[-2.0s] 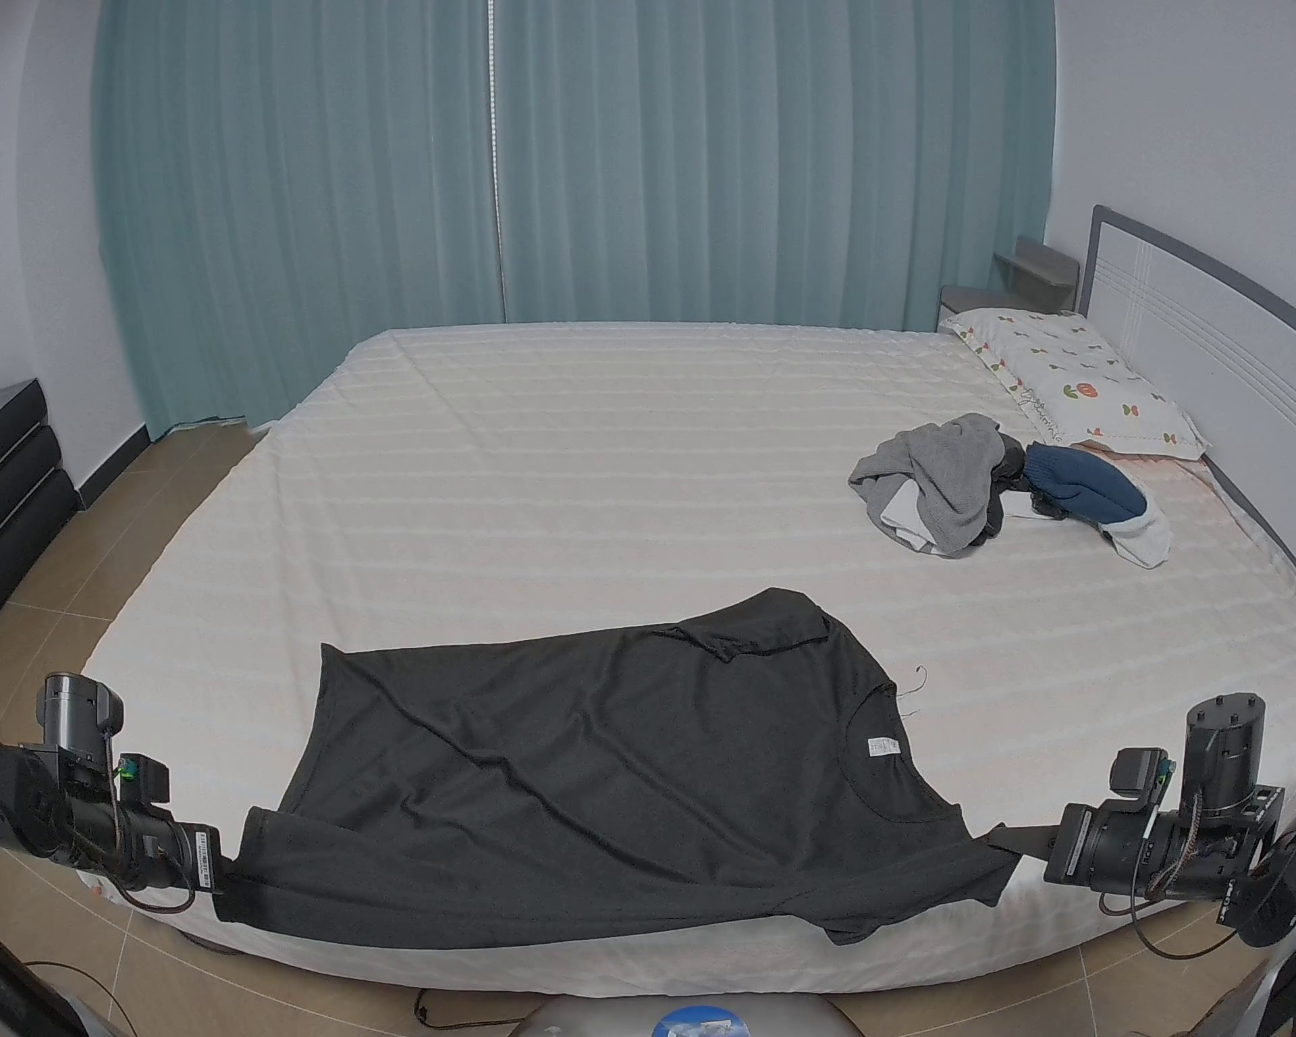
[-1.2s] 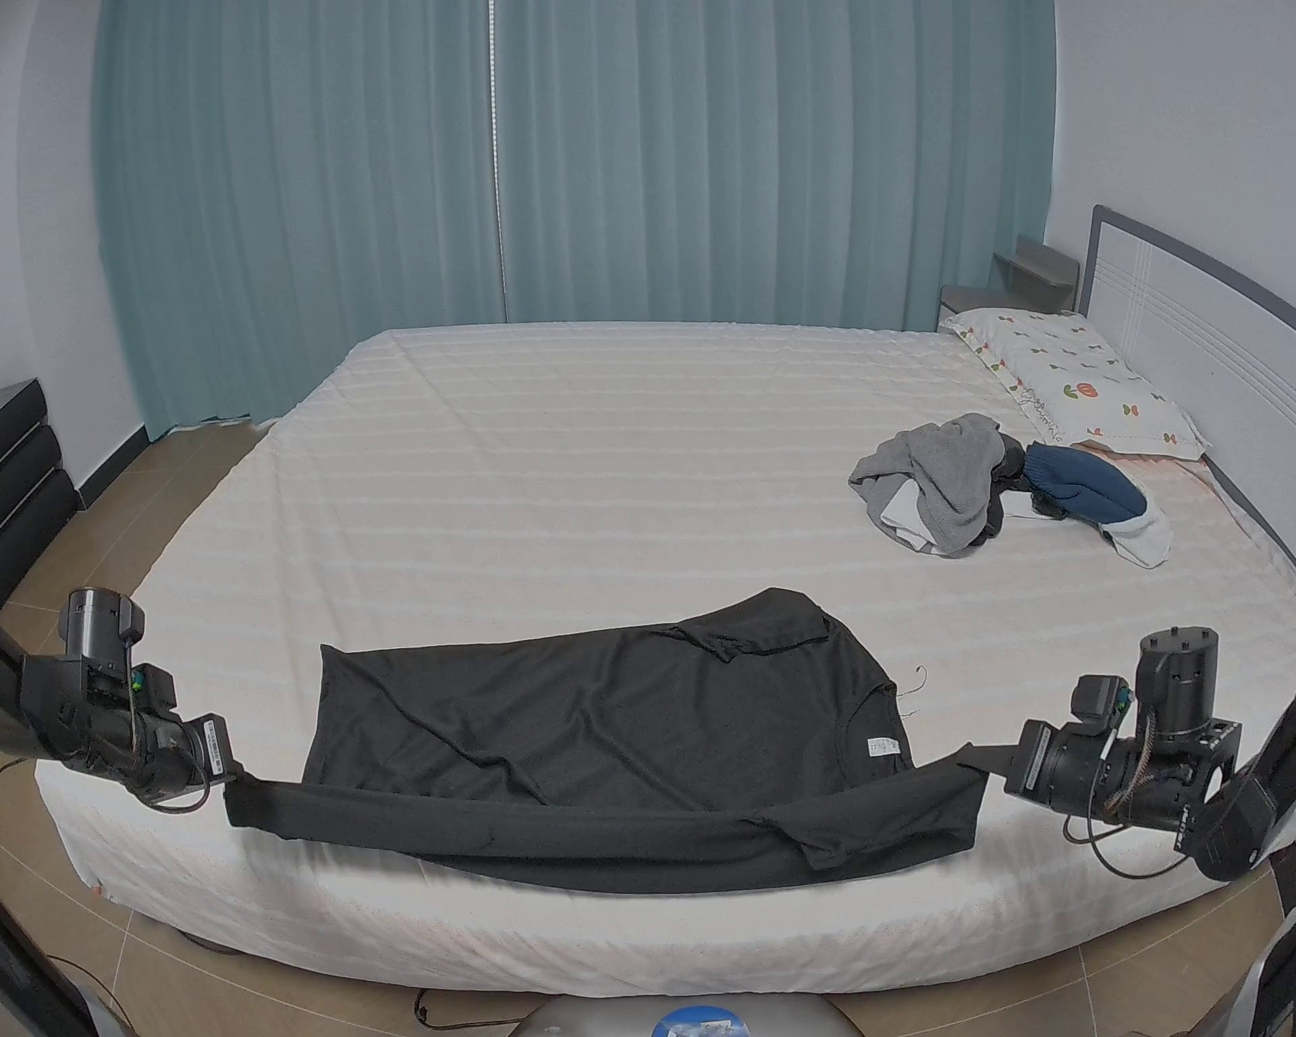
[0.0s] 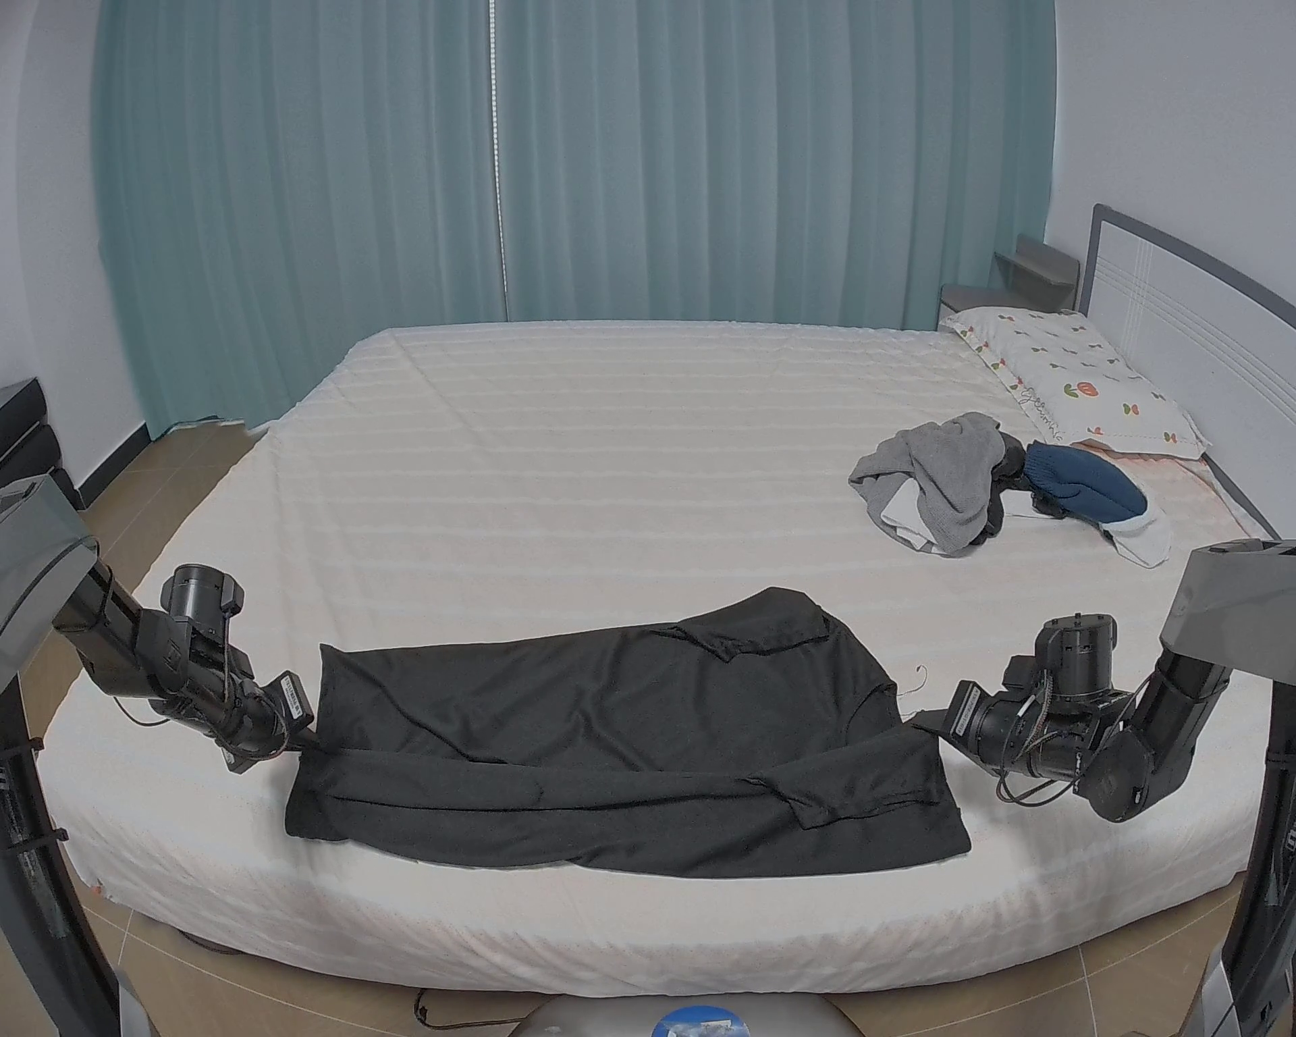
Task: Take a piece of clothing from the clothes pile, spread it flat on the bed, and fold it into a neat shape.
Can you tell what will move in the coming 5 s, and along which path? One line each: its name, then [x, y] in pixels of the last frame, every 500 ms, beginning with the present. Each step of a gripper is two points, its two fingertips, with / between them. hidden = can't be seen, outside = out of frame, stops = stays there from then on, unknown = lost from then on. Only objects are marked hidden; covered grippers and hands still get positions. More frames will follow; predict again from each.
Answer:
robot's left gripper: [310, 745]/[314, 743] [292, 760]/[336, 726] [300, 756]/[354, 707] [320, 739]/[323, 736] [304, 705]/[308, 702] [296, 690]/[300, 687] [306, 699]/[310, 696] [298, 742]/[351, 690] [296, 739]/[337, 673] stops
robot's right gripper: [918, 710]/[921, 713] [891, 685]/[938, 731] [903, 689]/[943, 742] [905, 699]/[945, 752] [902, 700]/[943, 752] [889, 701]/[932, 752] [869, 719]/[916, 772] [867, 723]/[923, 779] [827, 742]/[882, 809] [823, 745]/[870, 806] [858, 785]/[861, 789]

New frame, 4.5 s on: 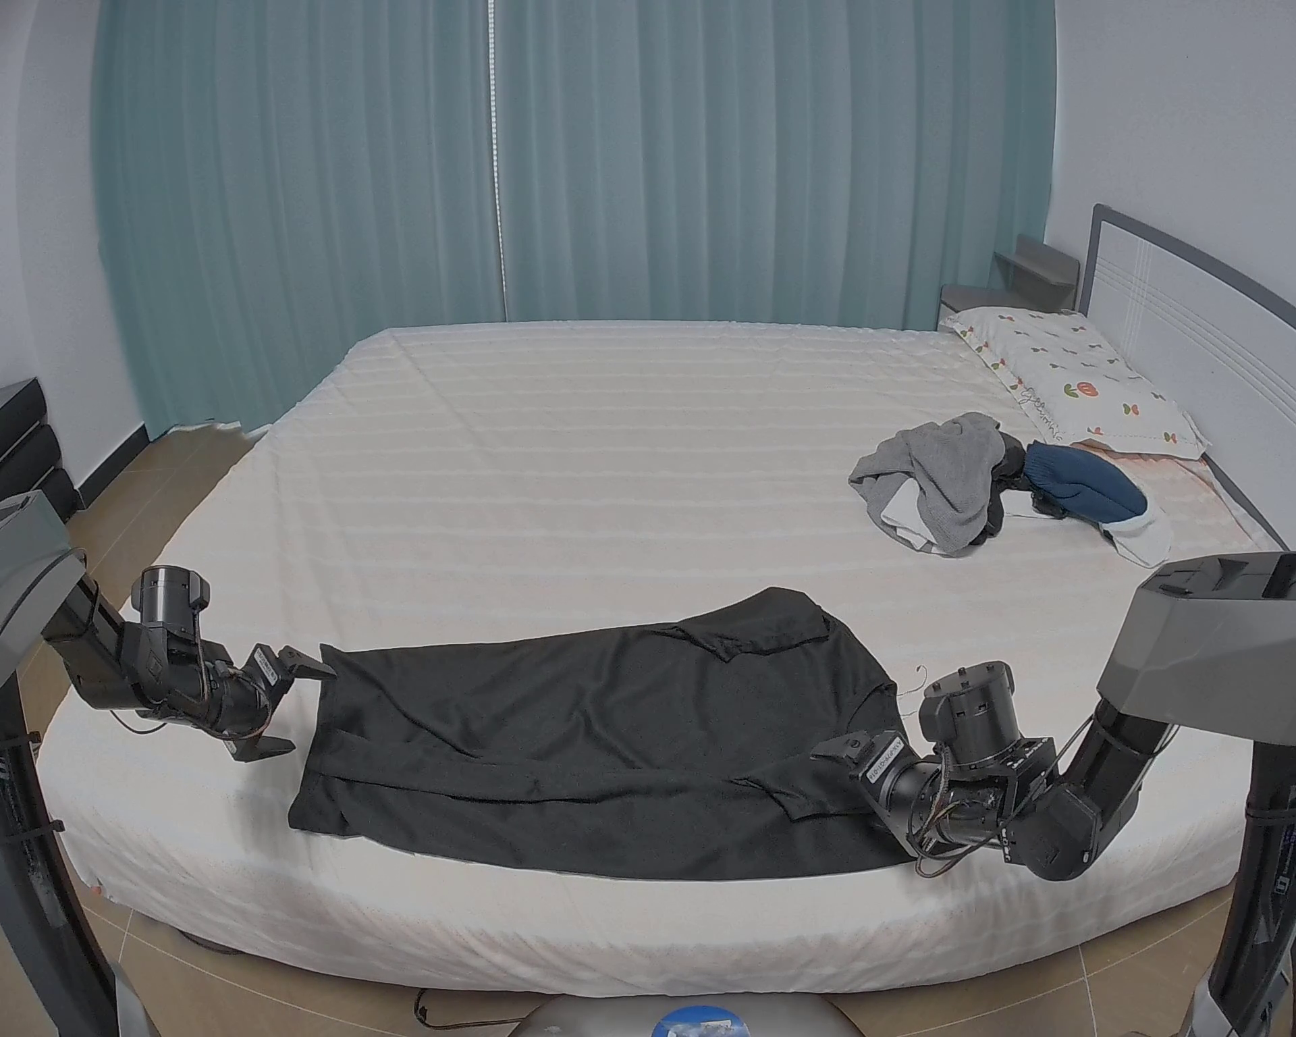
robot's right gripper: [823, 745]/[870, 806] [858, 785]/[861, 789] [864, 810]/[867, 813] [820, 746]/[877, 815] [816, 736]/[868, 807] [852, 766]/[855, 770] [857, 819]/[860, 823] [850, 825]/[880, 846] [867, 714]/[934, 769] [833, 741]/[894, 796] [868, 734]/[917, 794]

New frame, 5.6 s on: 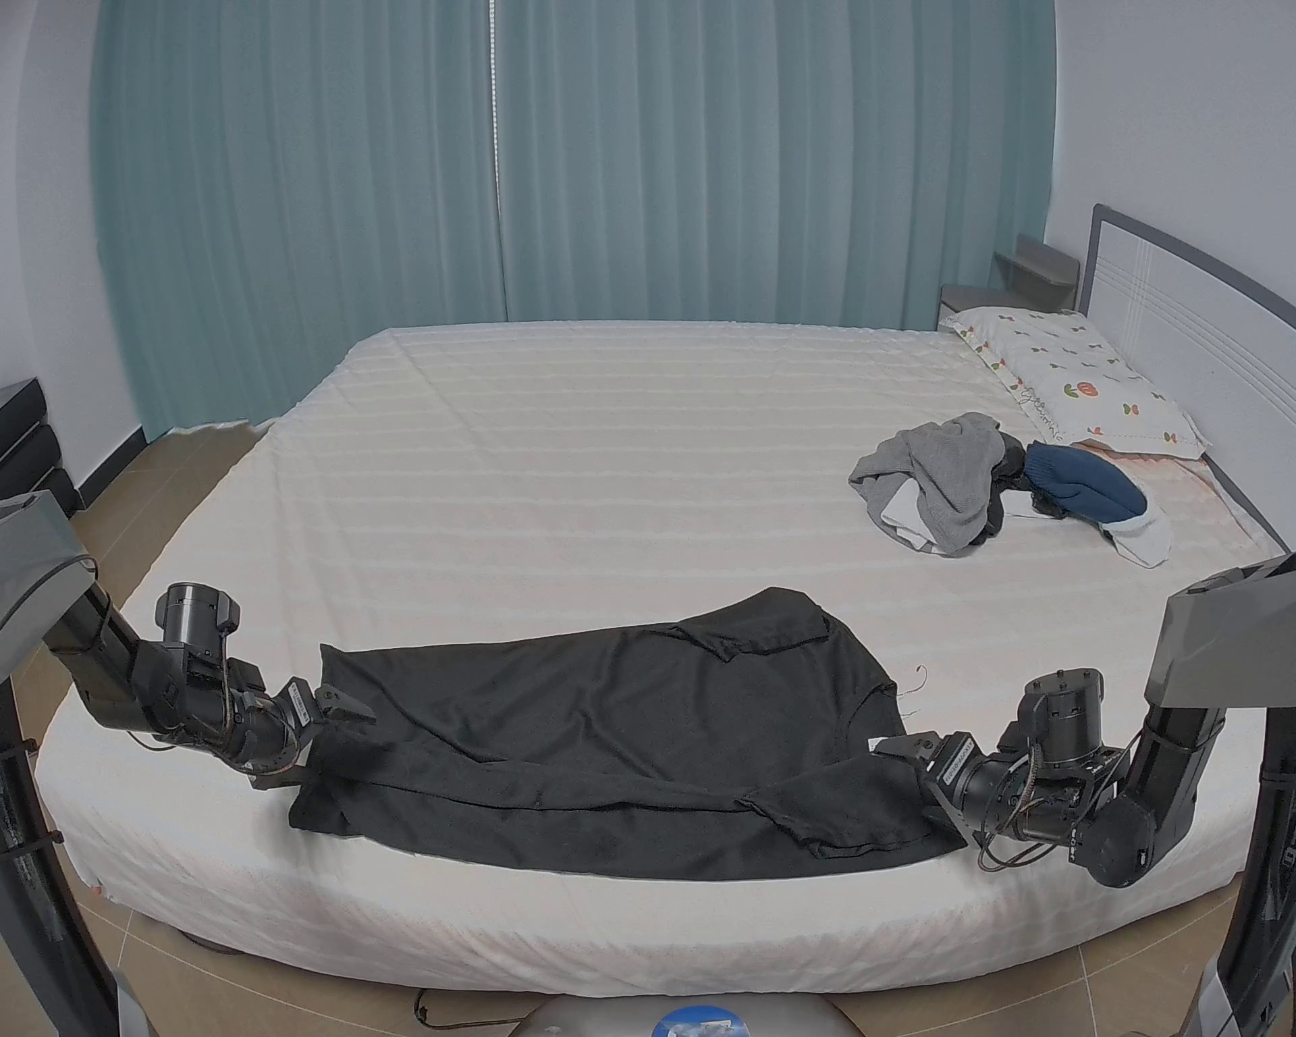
robot's left gripper: [319, 774]/[373, 720] [332, 749]/[335, 746] [317, 735]/[320, 733] [311, 724]/[318, 717] [315, 759]/[368, 707] [345, 746]/[357, 735] [337, 744]/[340, 741] [320, 727]/[324, 725] [316, 716]/[319, 714] stops
robot's right gripper: [882, 739]/[926, 801] [881, 741]/[926, 802] [882, 739]/[927, 801] [882, 739]/[926, 800] [880, 743]/[925, 804] [879, 745]/[924, 805] [879, 745]/[924, 805] [884, 727]/[931, 785] [867, 722]/[925, 754] [846, 697]/[901, 723] [841, 711]/[896, 737]

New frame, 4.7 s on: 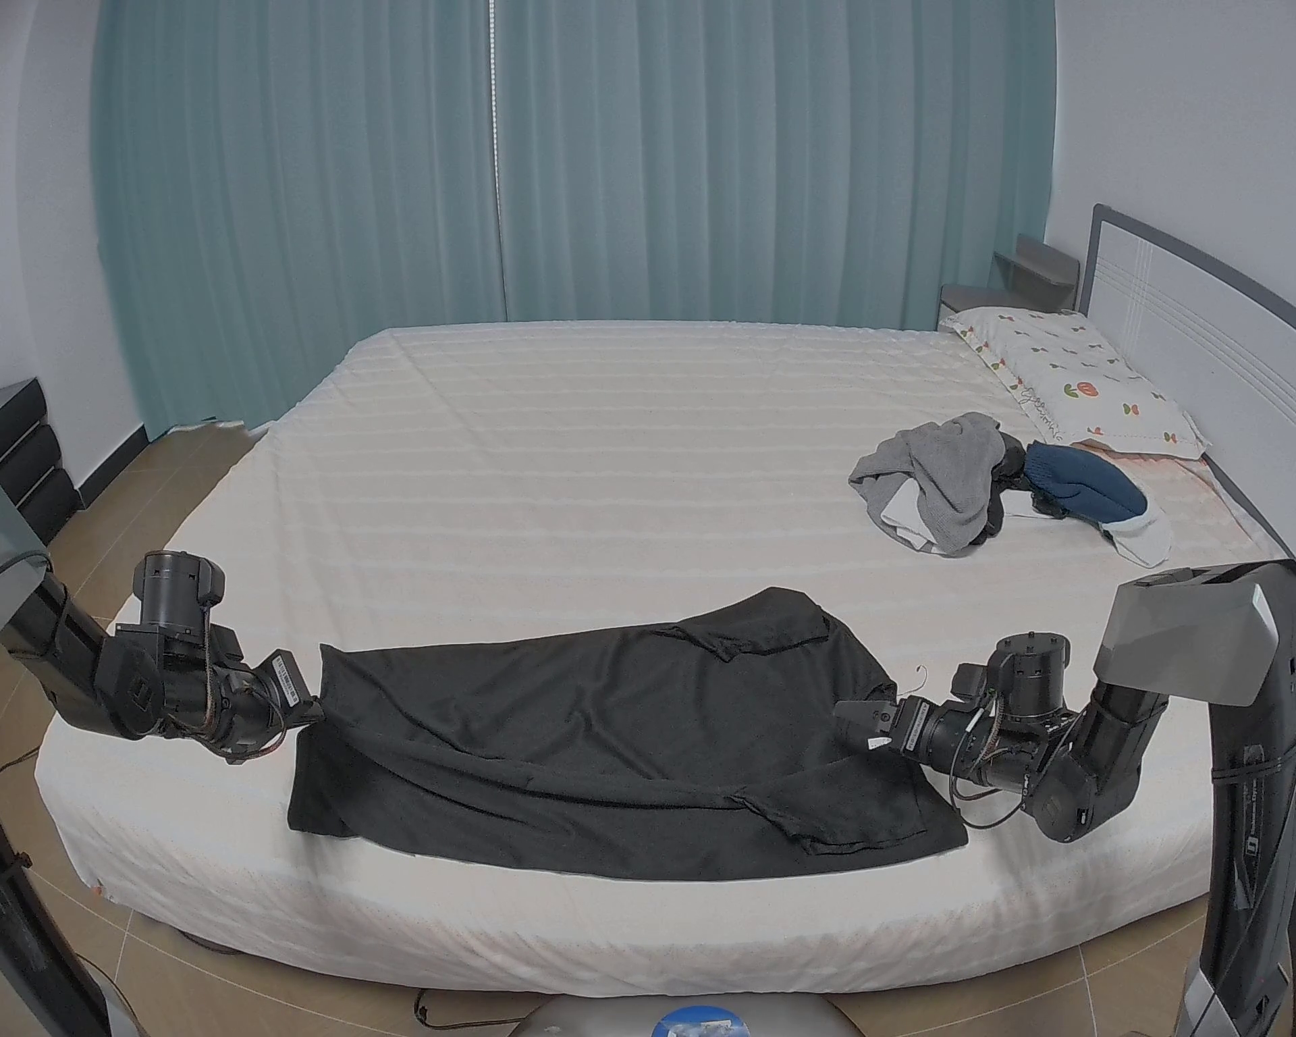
robot's left gripper: [316, 717]/[319, 714] [316, 716]/[320, 713] [315, 714]/[319, 711] [305, 721]/[309, 718] [290, 739]/[294, 736] [263, 777]/[267, 775] [251, 798]/[255, 796] [250, 825]/[254, 824] [247, 812]/[251, 811] [260, 773]/[264, 772] [297, 767]/[300, 765]
robot's right gripper: [840, 699]/[896, 724] [859, 718]/[893, 735] [885, 734]/[888, 735] [914, 707]/[916, 709] [953, 708]/[955, 710] [983, 740]/[985, 742] [988, 769]/[991, 770] [992, 816]/[995, 817] [996, 808]/[999, 809] [958, 745]/[961, 746] [932, 733]/[936, 735]

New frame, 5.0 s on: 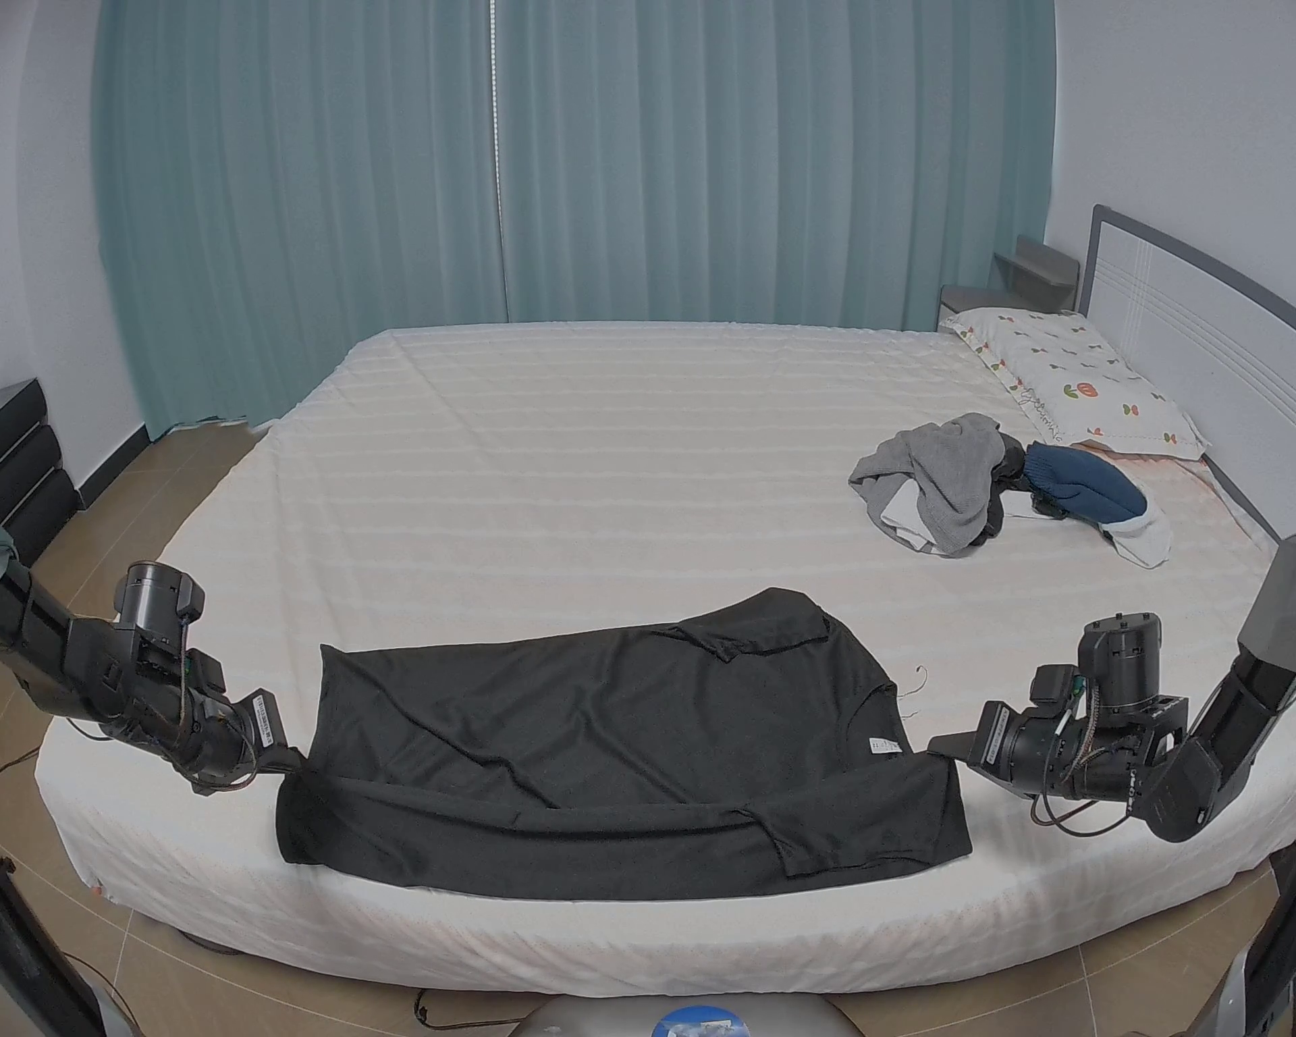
black T-shirt: [634, 759] [634, 759] [634, 758] [634, 758] [634, 758] [634, 758] [646, 759] [651, 773] [656, 787] [660, 798] [660, 798]
robot's left gripper: [297, 767]/[300, 765] [307, 772]/[311, 770] [297, 767]/[300, 765] [304, 768]/[308, 766] [282, 794]/[347, 753] [266, 772]/[333, 724] [260, 761]/[323, 707] [275, 766]/[334, 706] [283, 769]/[340, 707] [292, 774]/[347, 712] [301, 764]/[350, 697]
robot's right gripper: [932, 733]/[936, 735] [916, 727]/[919, 729] [919, 721]/[921, 723] [909, 722]/[912, 724] [883, 718]/[926, 752] [913, 683]/[954, 739] [919, 679]/[957, 738] [914, 683]/[952, 742] [906, 678]/[946, 736] [849, 623]/[898, 682] [773, 617]/[830, 671]

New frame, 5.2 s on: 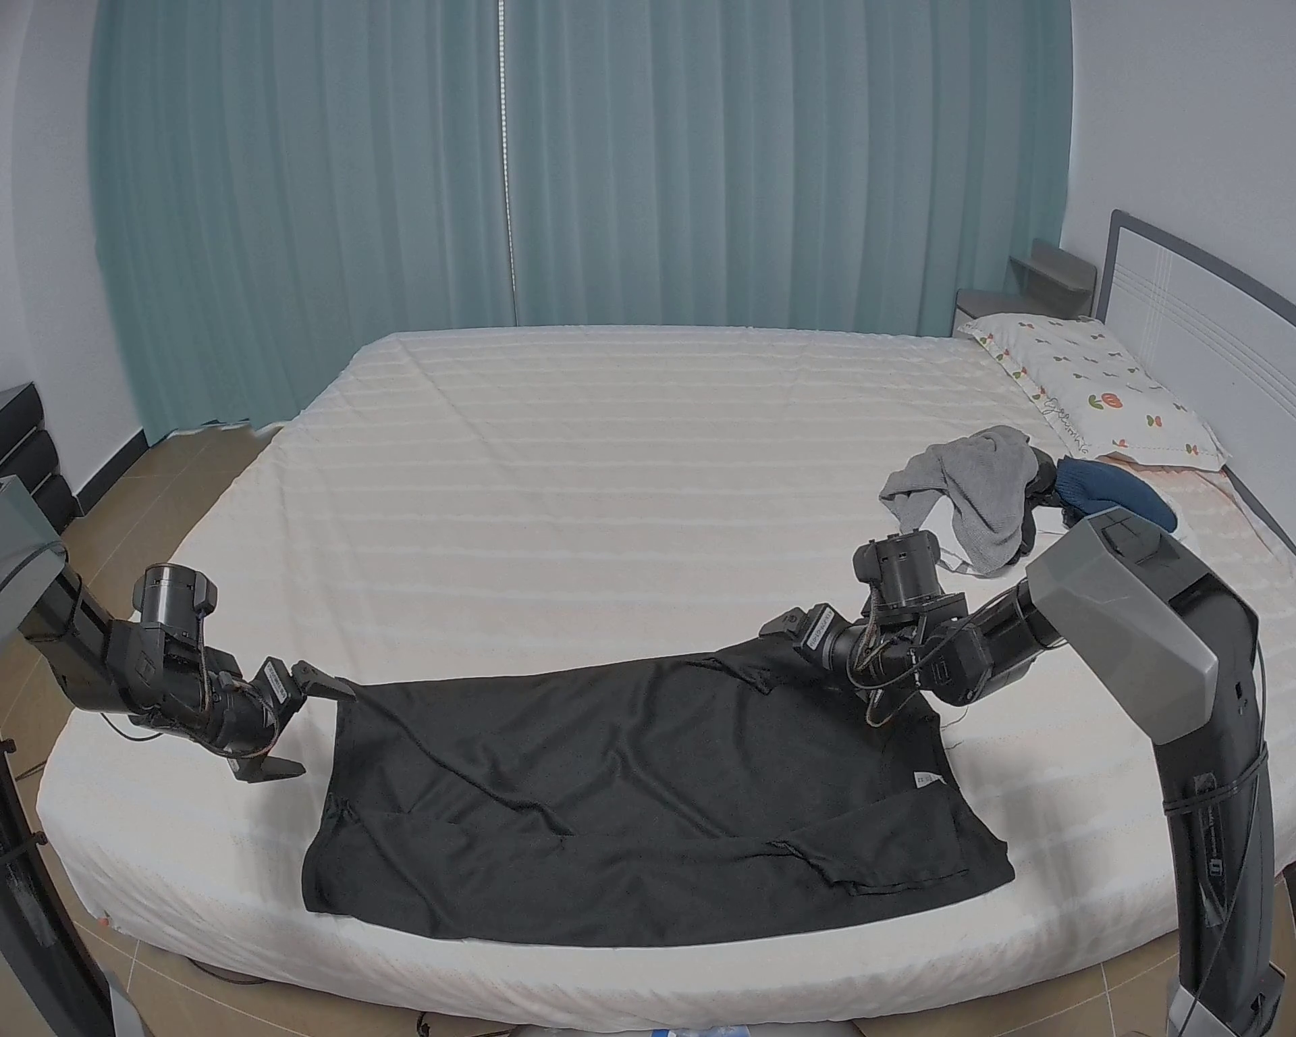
black T-shirt: [660, 798] [660, 798] [662, 792] [662, 792] [662, 792] [662, 792] [662, 792] [662, 790] [662, 783] [660, 772] [658, 764]
robot's left gripper: [303, 769]/[352, 701] [300, 776]/[347, 708] [296, 779]/[343, 711] [280, 726]/[326, 657] [323, 699]/[374, 640] [350, 681]/[356, 674] [348, 672]/[351, 668] [347, 668]/[350, 664] [342, 657]/[345, 653] [326, 646]/[329, 642] [320, 640]/[323, 636]
robot's right gripper: [770, 629]/[830, 679] [768, 556]/[822, 607] [784, 515]/[834, 562] [818, 560]/[876, 598] [827, 571]/[886, 606] [819, 570]/[876, 604] [813, 584]/[871, 614] [850, 596]/[853, 598] [872, 559]/[875, 561] [893, 548]/[896, 550] [904, 546]/[907, 549]

